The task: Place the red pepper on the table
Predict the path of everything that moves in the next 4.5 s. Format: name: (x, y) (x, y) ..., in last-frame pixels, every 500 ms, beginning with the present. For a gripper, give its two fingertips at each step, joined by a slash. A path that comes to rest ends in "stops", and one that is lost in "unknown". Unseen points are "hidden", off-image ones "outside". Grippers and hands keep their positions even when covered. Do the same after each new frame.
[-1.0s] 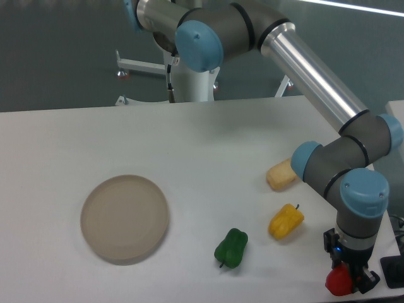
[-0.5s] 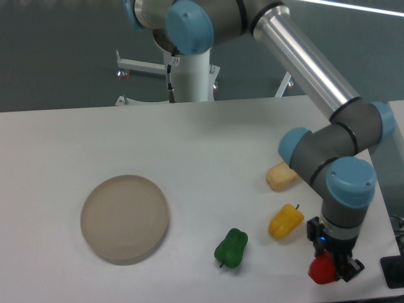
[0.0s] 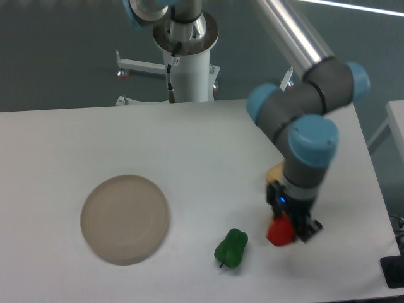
red pepper: (282, 230) (241, 174) (228, 159) (222, 163) (219, 166) (219, 168) (219, 169) stops
gripper: (296, 240)/(279, 222) (251, 182)/(237, 166) (236, 163)/(223, 149) (234, 166)/(221, 153) (230, 172)/(216, 159) (230, 172)/(217, 159) (230, 173)/(217, 160) (230, 174)/(217, 161) (230, 176)/(216, 161) (234, 178)/(214, 156)

